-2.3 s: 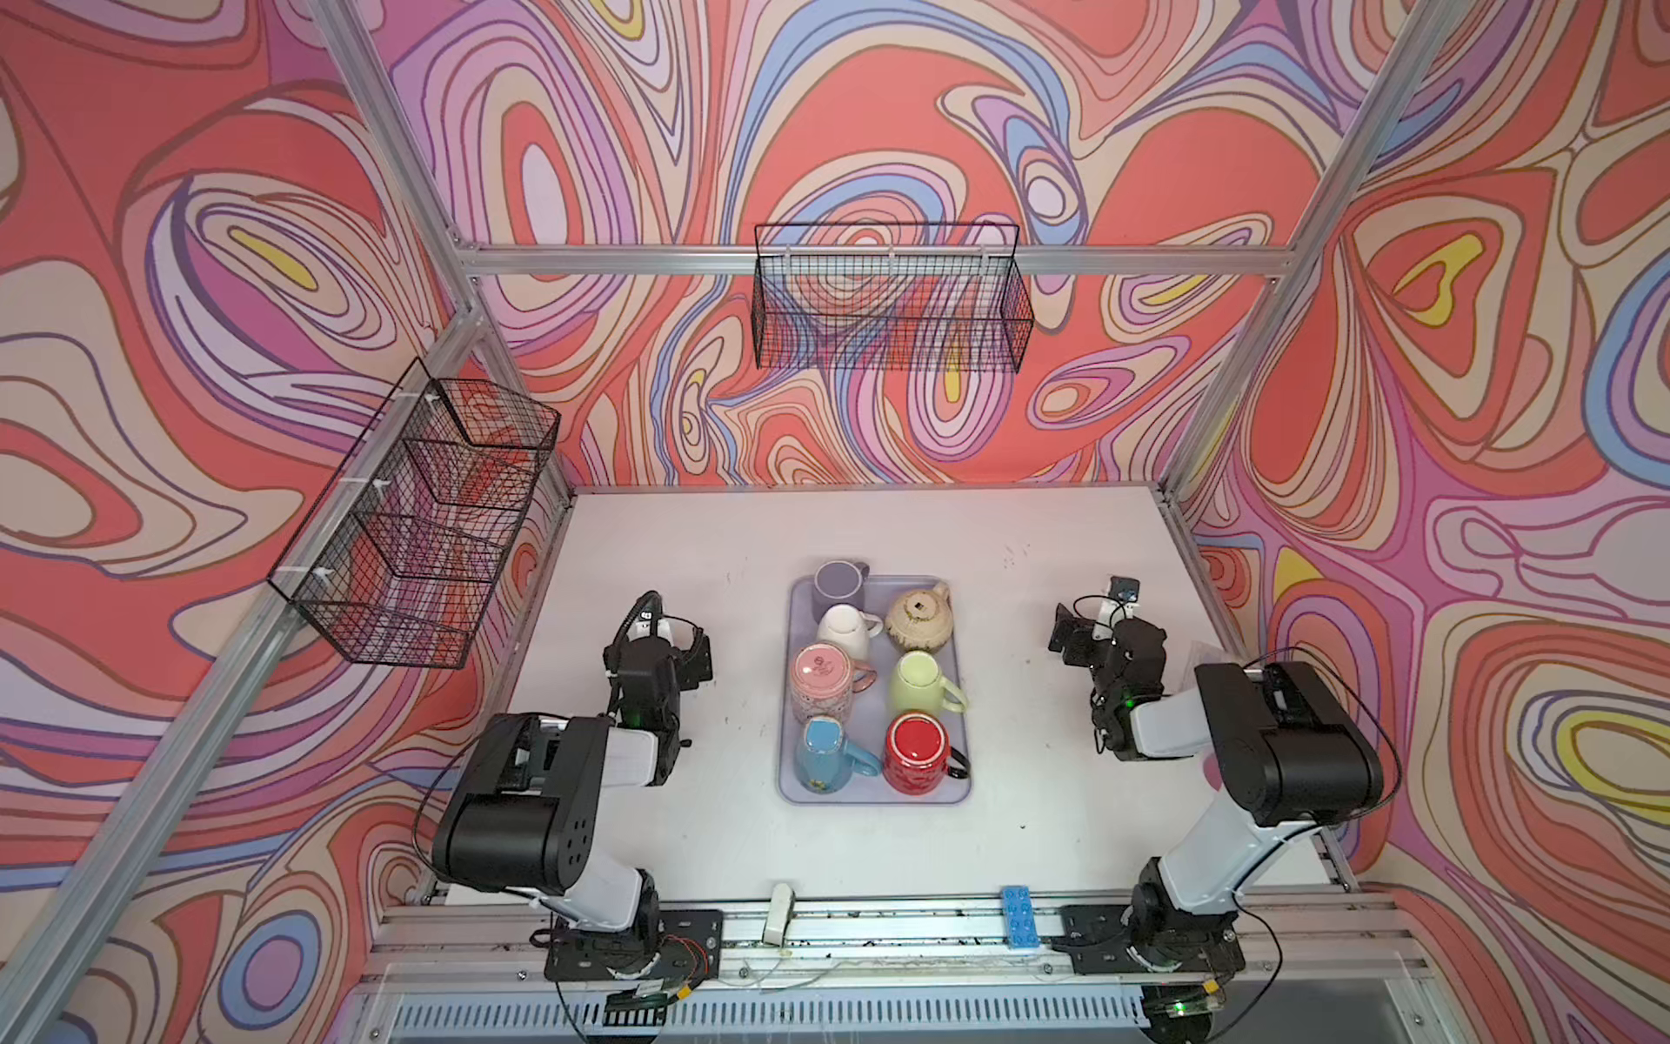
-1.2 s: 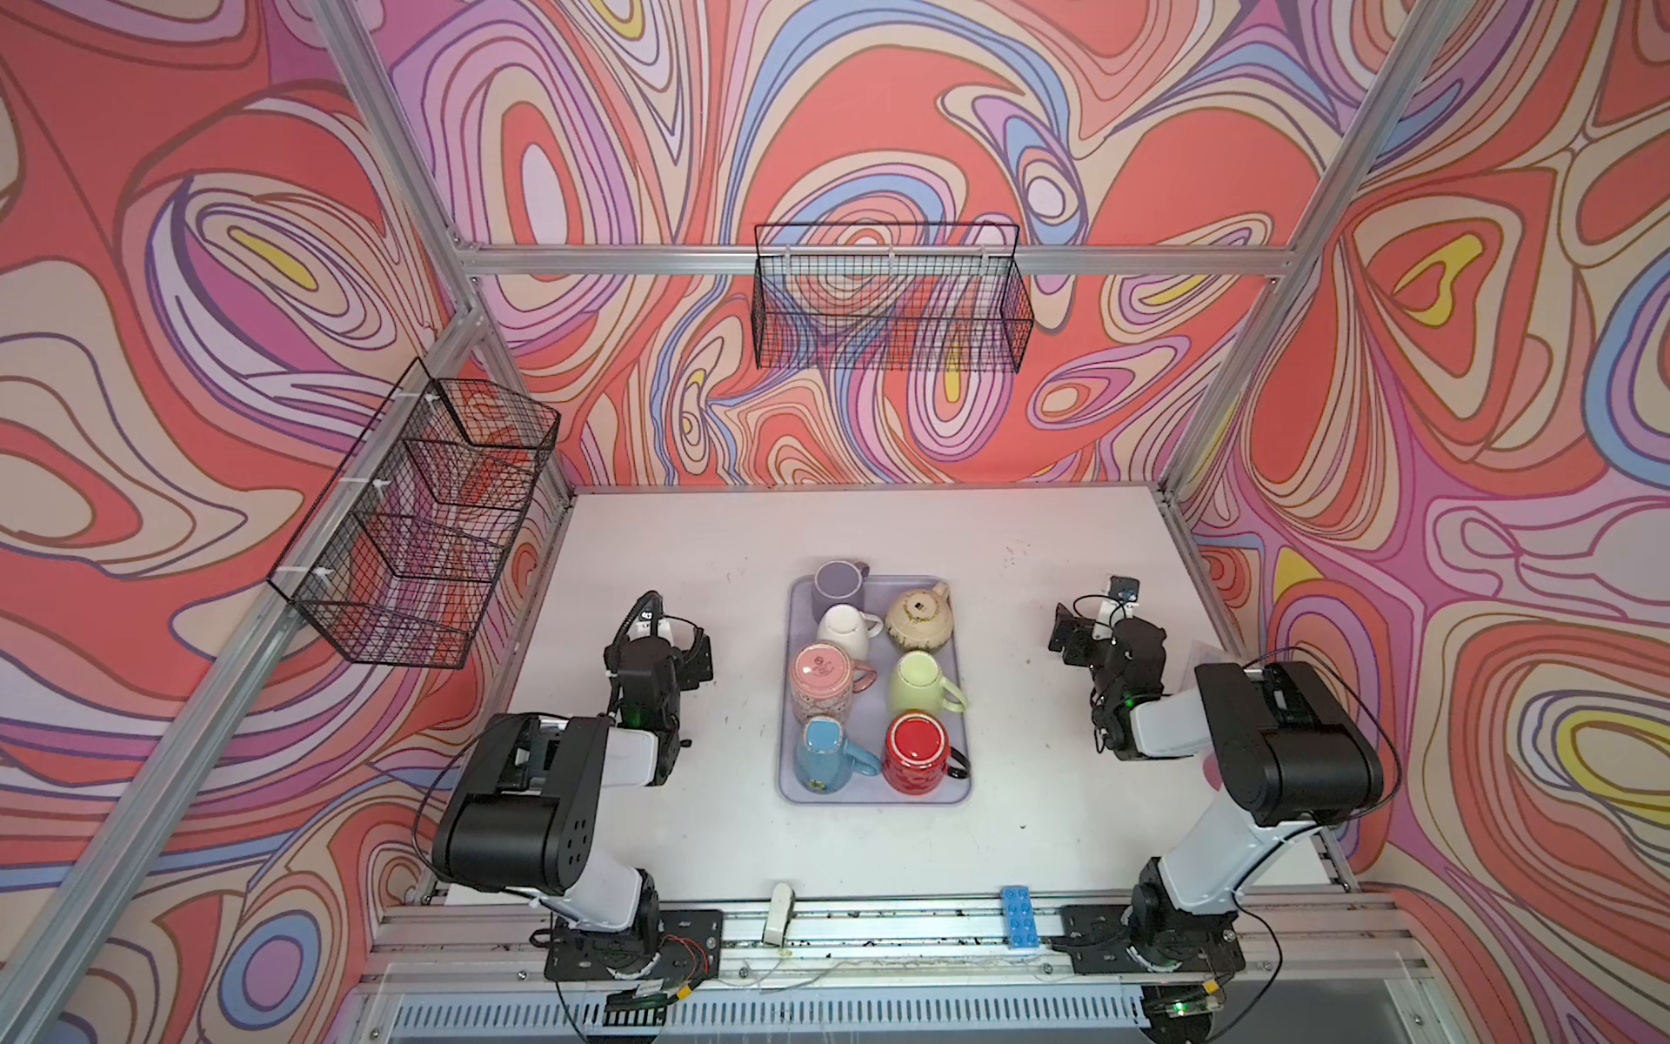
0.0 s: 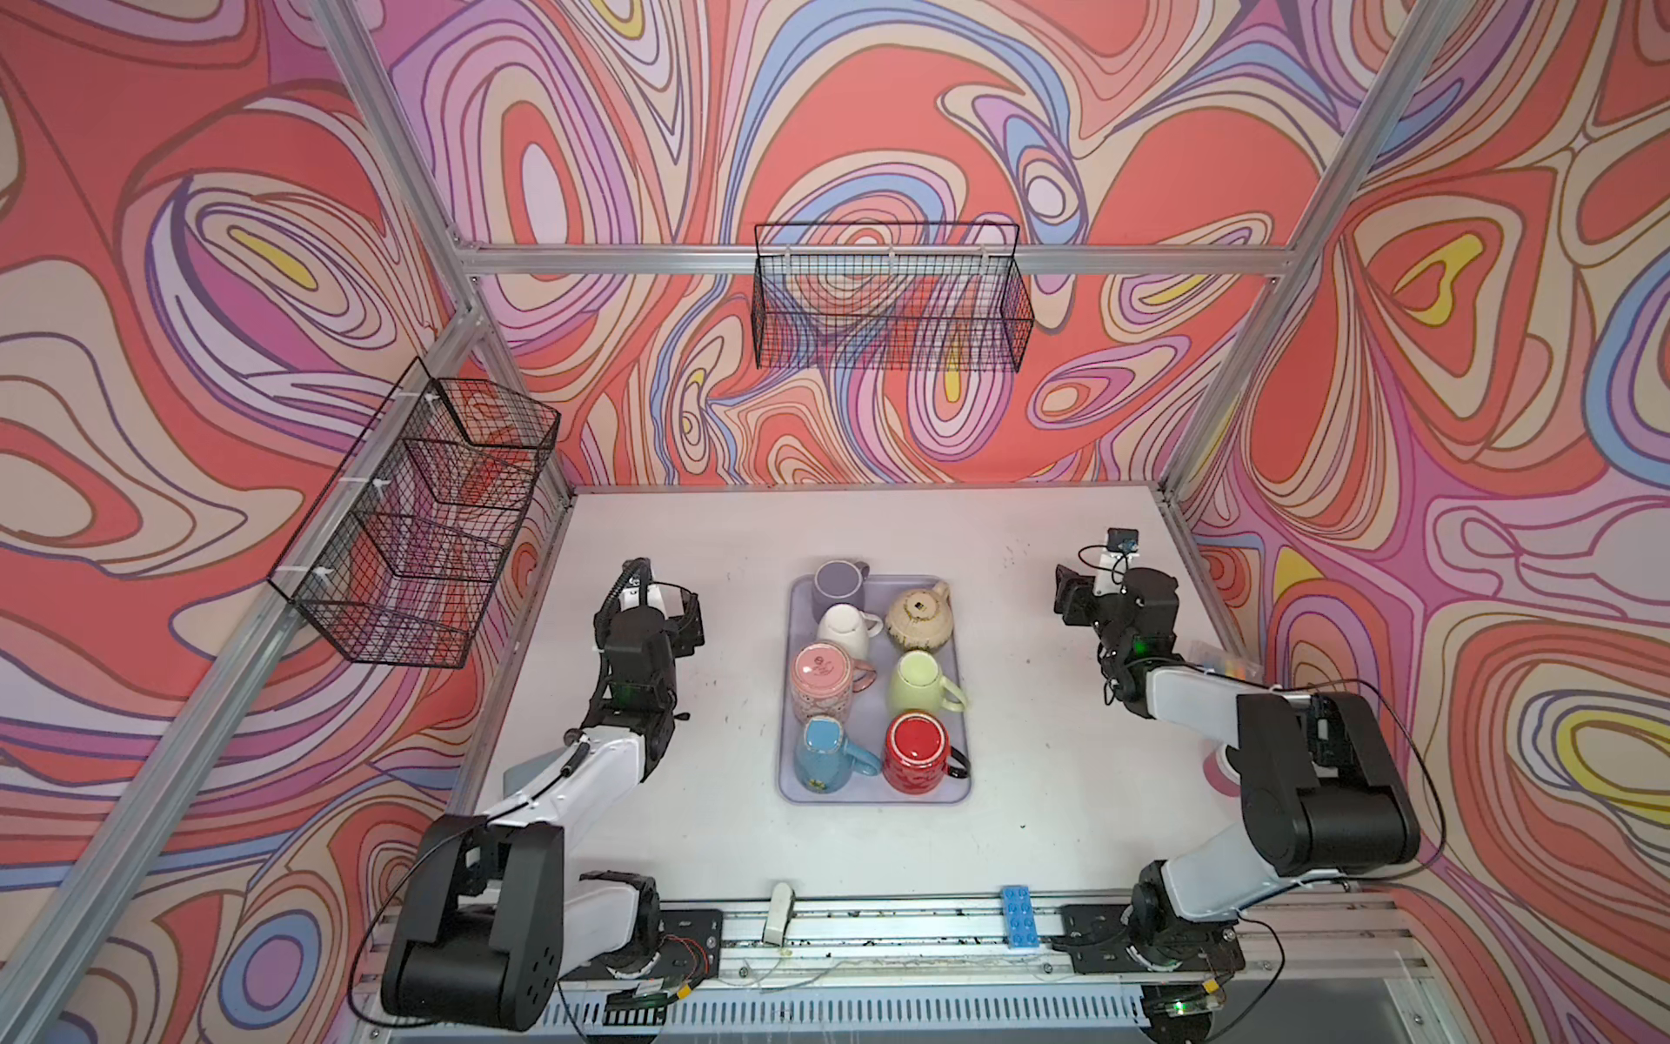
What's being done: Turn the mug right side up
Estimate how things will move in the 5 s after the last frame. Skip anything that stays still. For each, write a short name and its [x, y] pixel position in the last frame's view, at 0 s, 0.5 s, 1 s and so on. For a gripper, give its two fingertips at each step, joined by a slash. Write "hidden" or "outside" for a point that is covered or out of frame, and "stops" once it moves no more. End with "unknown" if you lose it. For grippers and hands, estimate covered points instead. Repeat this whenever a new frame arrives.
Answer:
light green mug: [921, 686] [921, 686] [920, 686] [917, 685] [914, 684] [909, 682] [904, 684] [903, 682] [907, 673] [914, 650] [920, 597]
robot's left gripper: [622, 600]/[682, 592] [656, 536]/[720, 538] [713, 583]/[767, 596] [719, 585]/[772, 599] stops
robot's right gripper: [1058, 570]/[1102, 572] [1015, 581]/[1051, 573] [976, 654]/[1006, 631] [958, 692]/[980, 664] [941, 694]/[956, 669] [931, 693]/[939, 678] [928, 692]/[932, 683] [925, 689]/[929, 683] [933, 683]/[937, 677] [943, 660]/[948, 655] [947, 623]/[953, 620]

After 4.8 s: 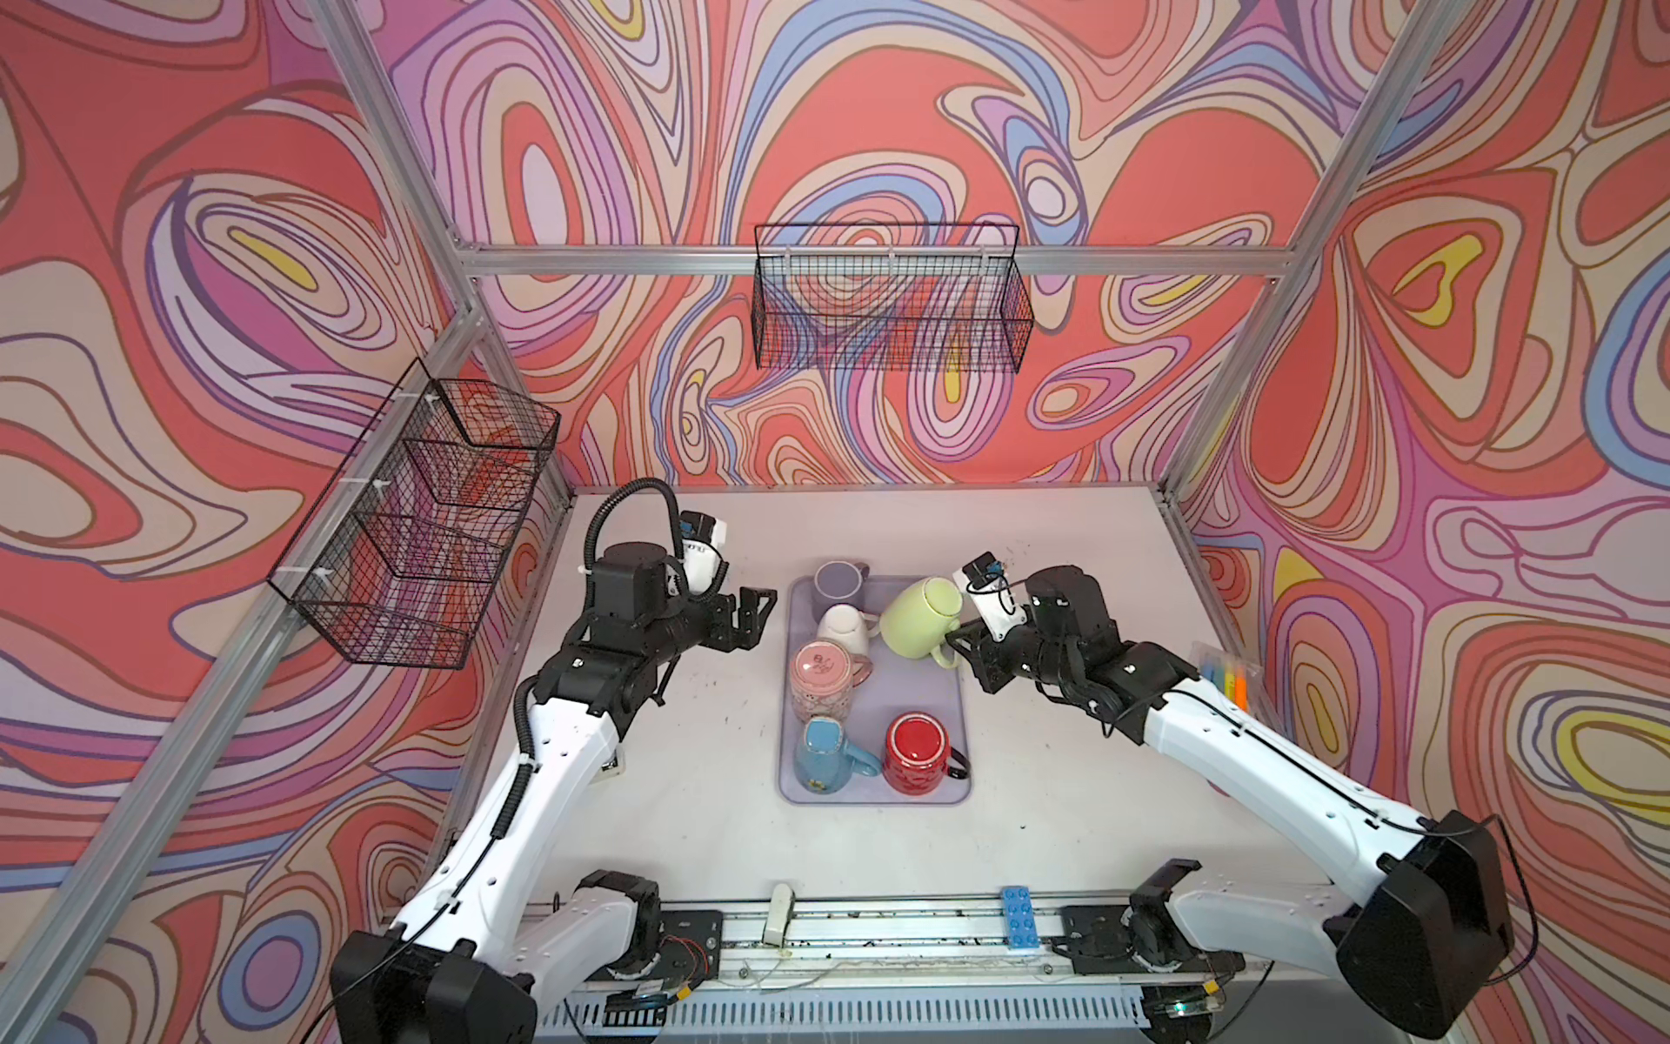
light green mug: [921, 619] [919, 554] [912, 513] [904, 495] [898, 497] [891, 502] [894, 499] [888, 501] [878, 507] [849, 510] [798, 507]
robot's left gripper: [723, 584]/[775, 596] [763, 590]/[808, 600] [851, 587]/[883, 600] [885, 560]/[904, 574] [889, 549]/[898, 556] [891, 547]/[893, 549] [888, 545]/[891, 548] [880, 546]/[884, 549] [867, 550]/[872, 552] [849, 564]/[854, 566] [784, 553]/[792, 554]
robot's right gripper: [949, 636]/[954, 632] [941, 576]/[947, 574] [930, 537]/[934, 535] [928, 529]/[931, 527] [921, 532]/[922, 530] [918, 533]/[920, 531] [918, 530]/[920, 528] [912, 530]/[918, 525] [911, 533]/[919, 528] [910, 542]/[919, 537] [916, 569]/[929, 566]

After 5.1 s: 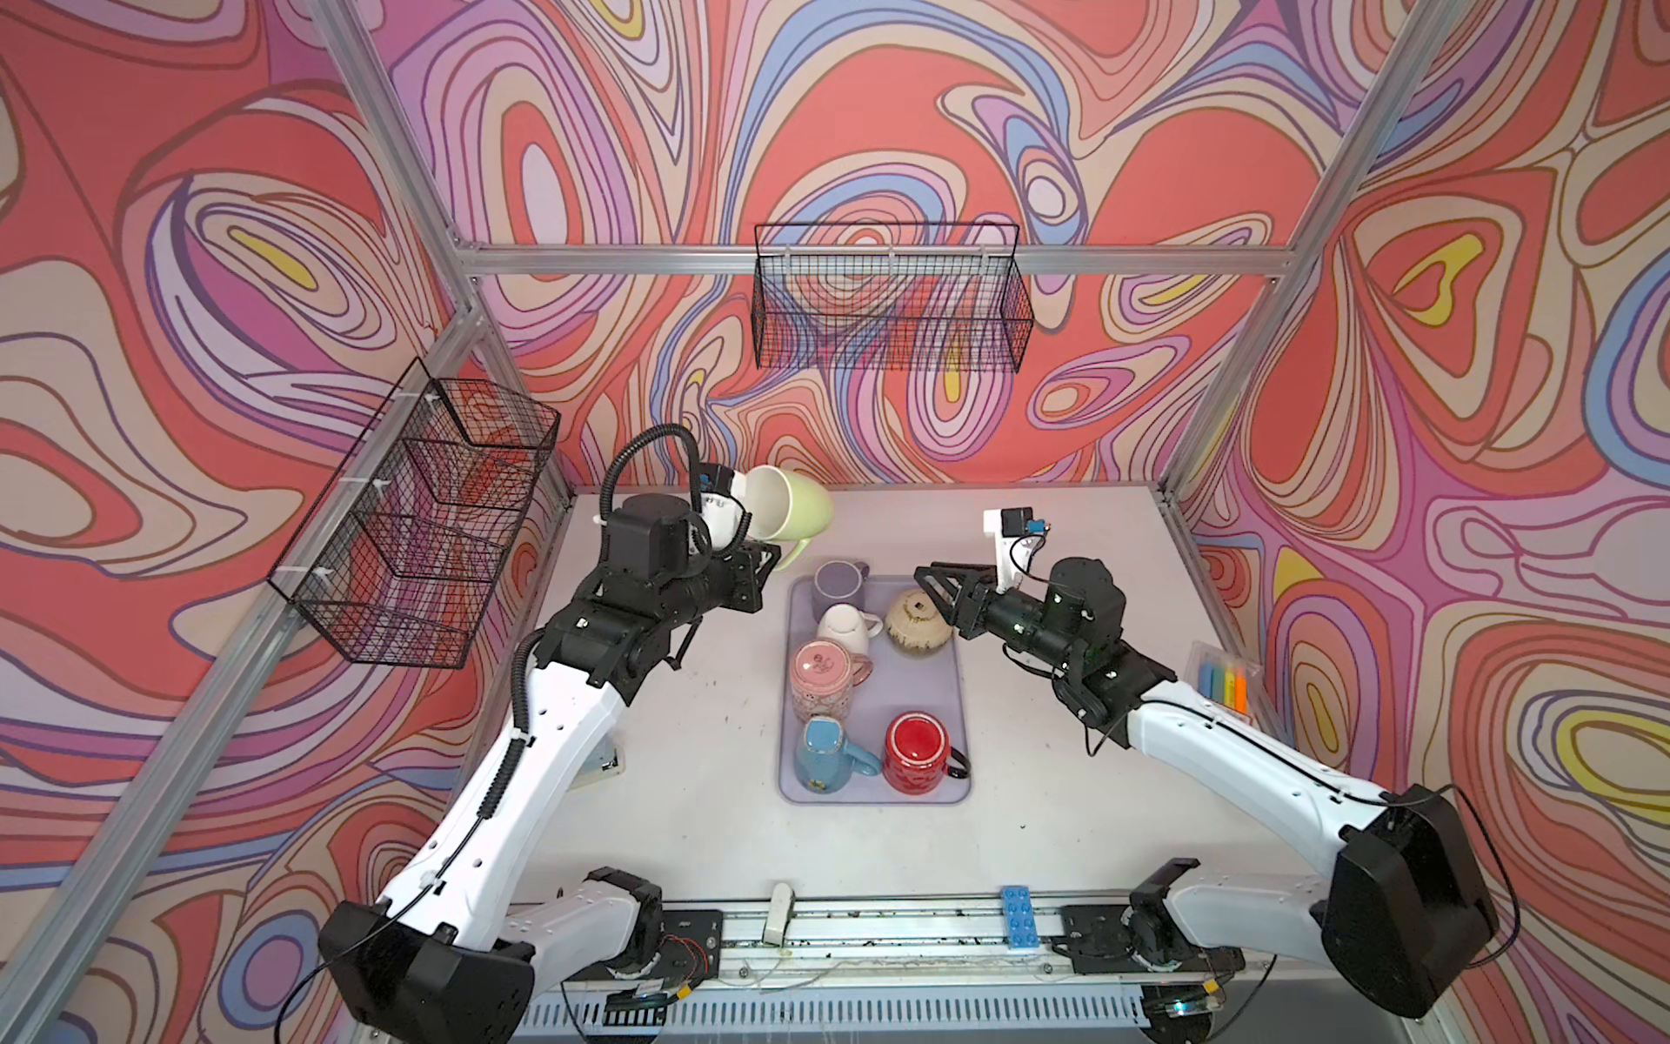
light green mug: [788, 506] [724, 521] [680, 529] [655, 537] [647, 543] stops
robot's left gripper: [770, 550]/[778, 551] [707, 558]/[716, 558] [673, 552]/[682, 552] [646, 560]/[654, 559] [644, 566]/[652, 566] [646, 574]/[654, 574] [646, 578]/[653, 577] [646, 576]/[654, 575] [641, 572]/[656, 572] [638, 572]/[653, 573] [626, 554]/[647, 554]
robot's right gripper: [917, 571]/[930, 568] [917, 586]/[931, 583] [915, 594]/[928, 592] [918, 595]/[931, 594] [919, 598]/[933, 597] [918, 603]/[932, 602] [913, 611]/[927, 610] stops

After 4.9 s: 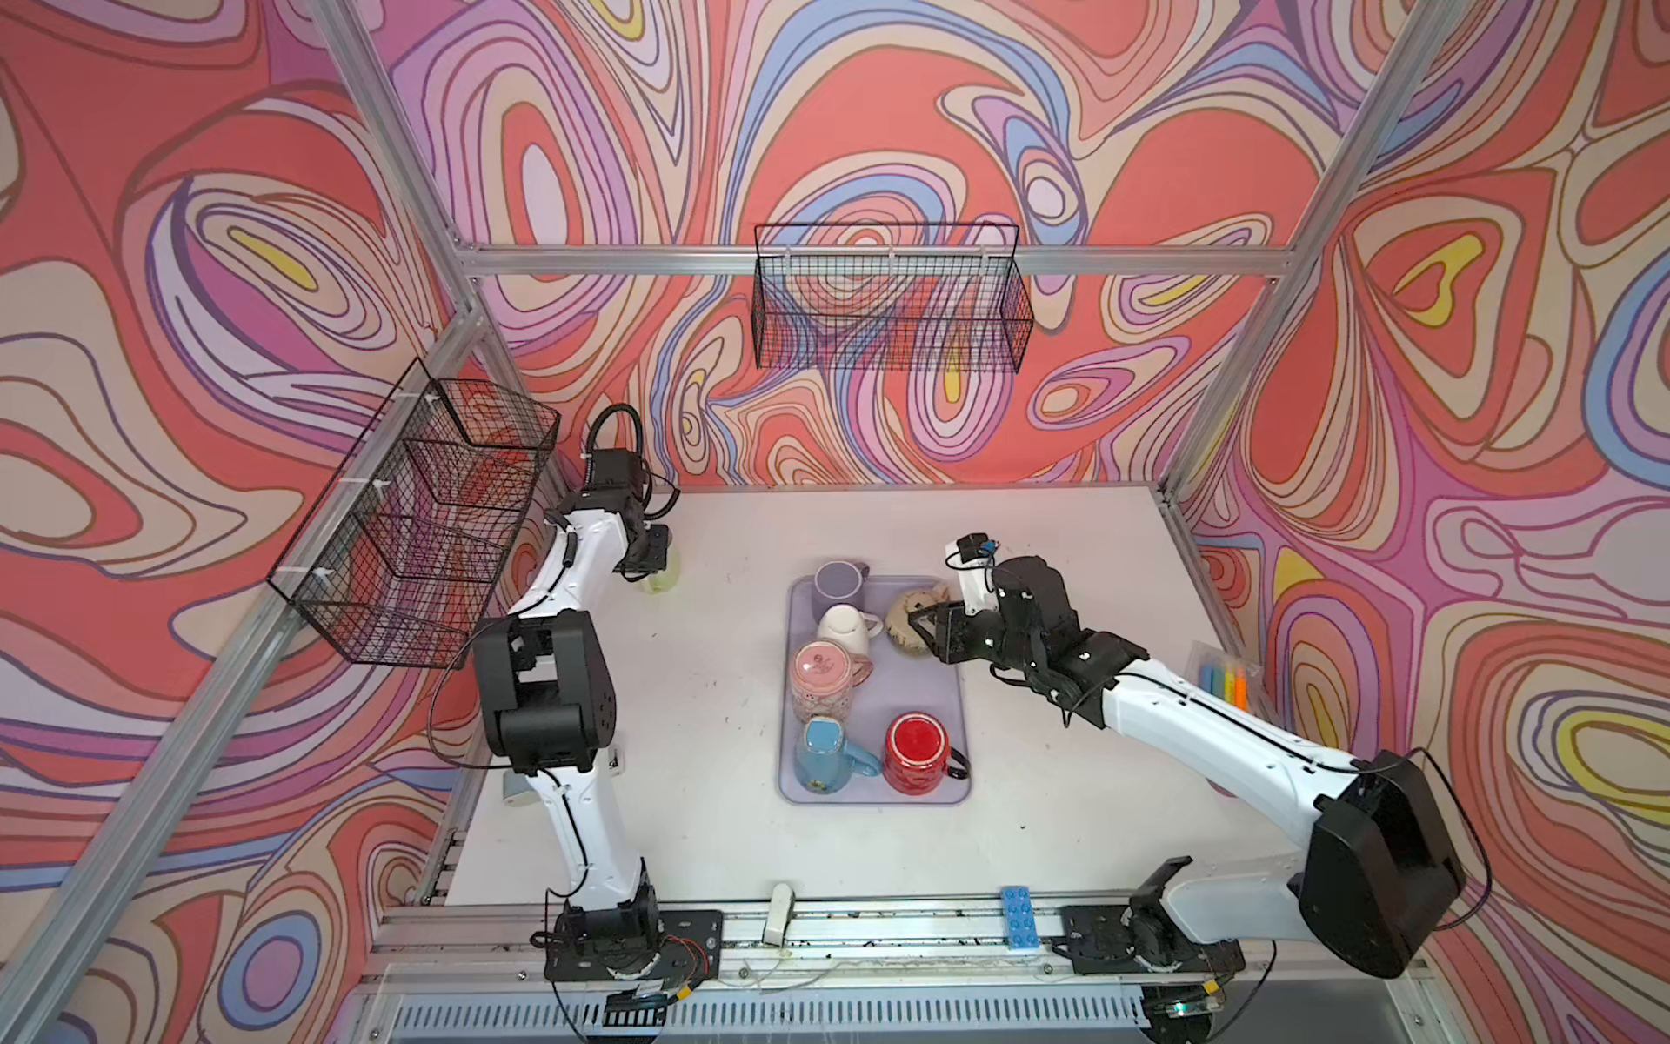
red mug: [918, 754] [918, 754] [918, 754] [918, 754] [918, 754] [916, 754] [913, 751] [913, 745] [910, 735] [908, 709] [916, 646]
robot's left gripper: [629, 559]/[649, 560] [653, 535]/[675, 536] [690, 584]/[712, 584] [721, 623]/[741, 625] [735, 633]/[755, 635] stops
robot's right gripper: [909, 617]/[926, 615] [927, 636]/[946, 626] [954, 665]/[969, 649] [968, 714]/[981, 696] [962, 756]/[972, 734] [952, 771]/[961, 750] [949, 764]/[952, 754] [949, 761]/[952, 755] [946, 752]/[949, 746] [942, 732]/[946, 727] [941, 671]/[946, 666]

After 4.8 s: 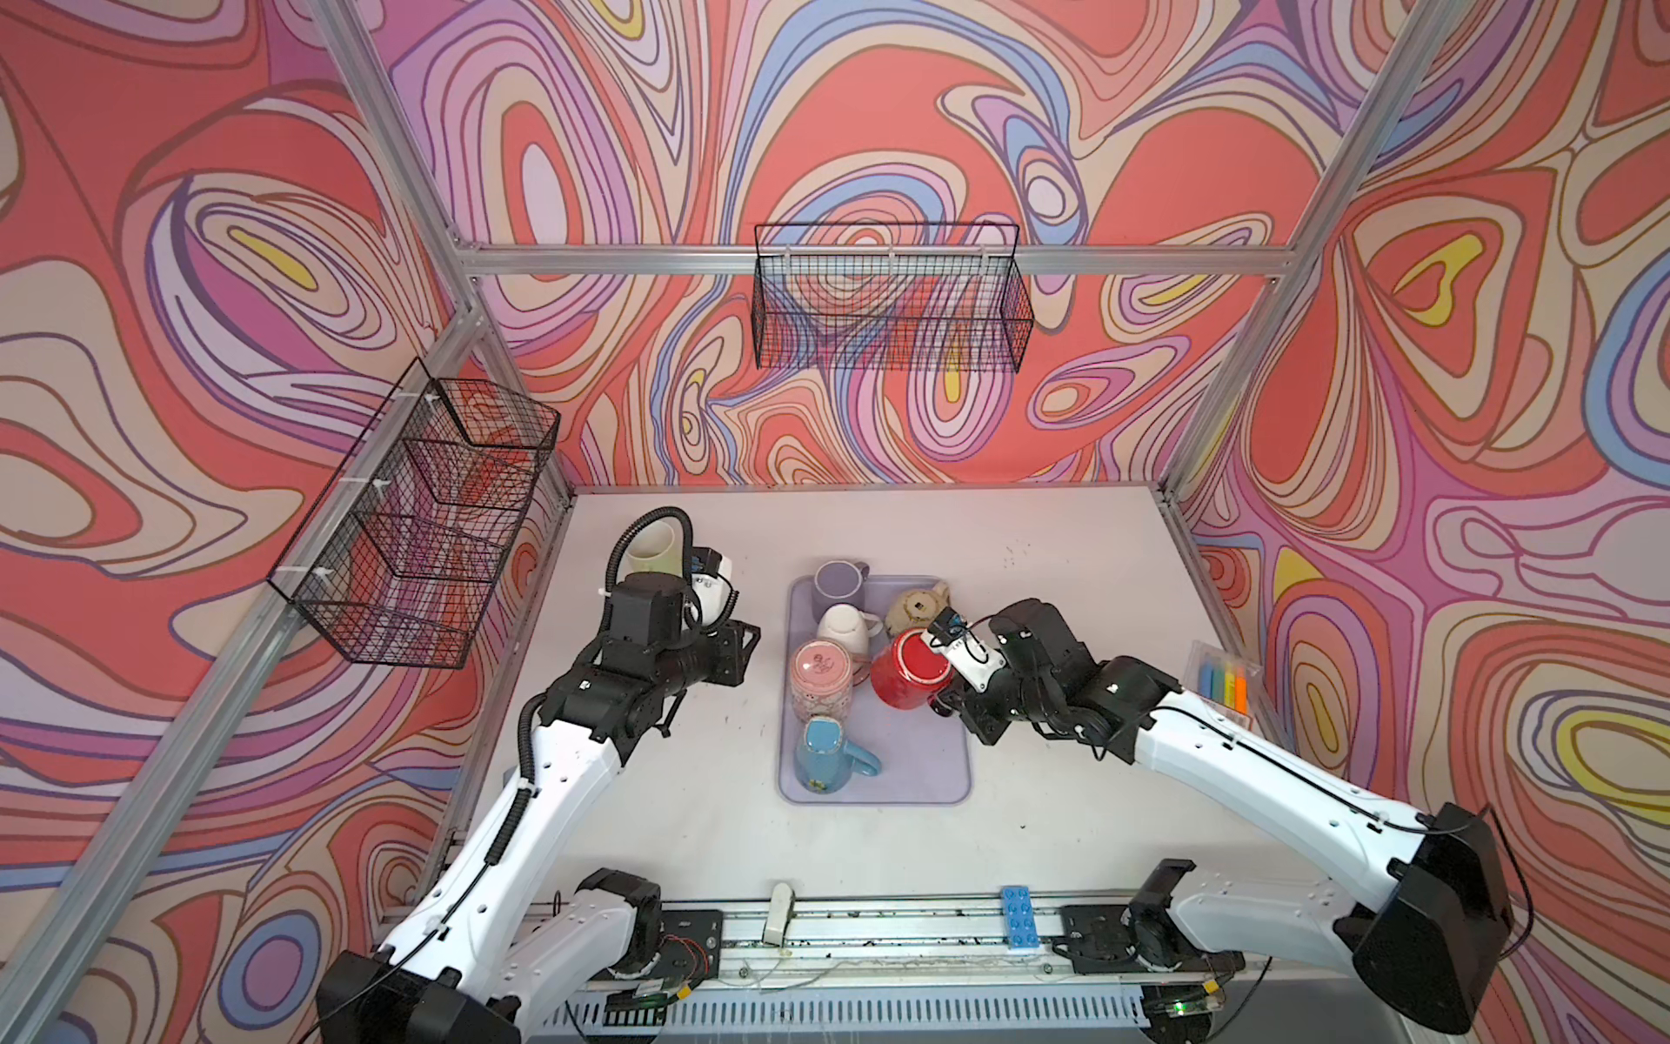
red mug: [911, 671] [924, 608] [918, 556] [901, 543] [895, 534] stops
robot's left gripper: [741, 631]/[759, 633] [755, 629]/[773, 631] [776, 623]/[793, 626] [819, 592]/[832, 597] [847, 584]/[855, 590] [866, 578]/[871, 584] stops
robot's right gripper: [942, 696]/[946, 691] [944, 642]/[949, 639] [933, 597]/[937, 594] [914, 581]/[917, 577] [907, 574]/[909, 571] [900, 572]/[901, 570] stops

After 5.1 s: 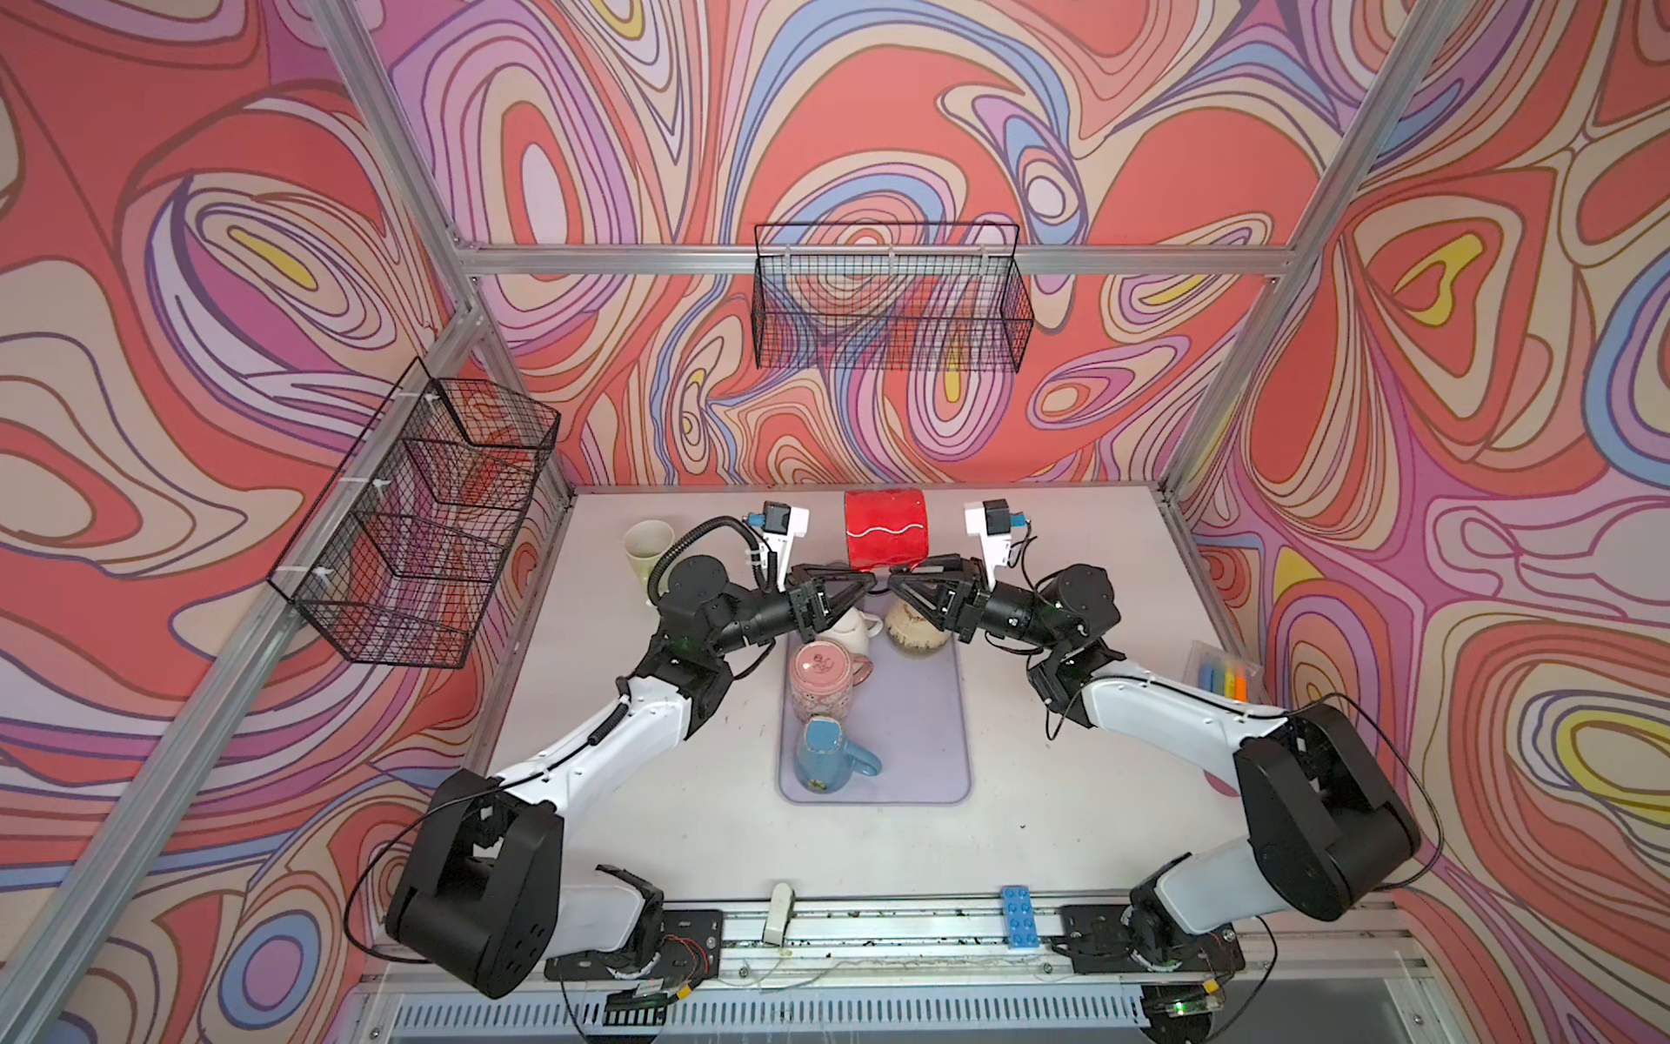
red mug: [885, 532] [879, 535] [864, 543] [848, 543] [815, 535] [774, 524] [744, 515] [732, 511] [727, 522] [721, 535] [716, 548]
robot's left gripper: [871, 578]/[874, 581] [858, 581]/[863, 584] [840, 585]/[845, 588] [824, 584]/[831, 587] [791, 575]/[800, 577] [746, 559]/[756, 561] [725, 546]/[735, 548] [718, 532]/[727, 534] [715, 536]/[724, 538] [707, 542]/[715, 543] [703, 564]/[711, 565]
robot's right gripper: [891, 578]/[892, 567] [892, 577]/[895, 566] [891, 580]/[896, 569] [892, 582]/[896, 571] [891, 586]/[895, 577] [892, 590]/[897, 581] [895, 597]/[900, 589] [904, 601]/[914, 597] [925, 611]/[938, 608] [934, 620]/[948, 617] [938, 619]/[952, 617]

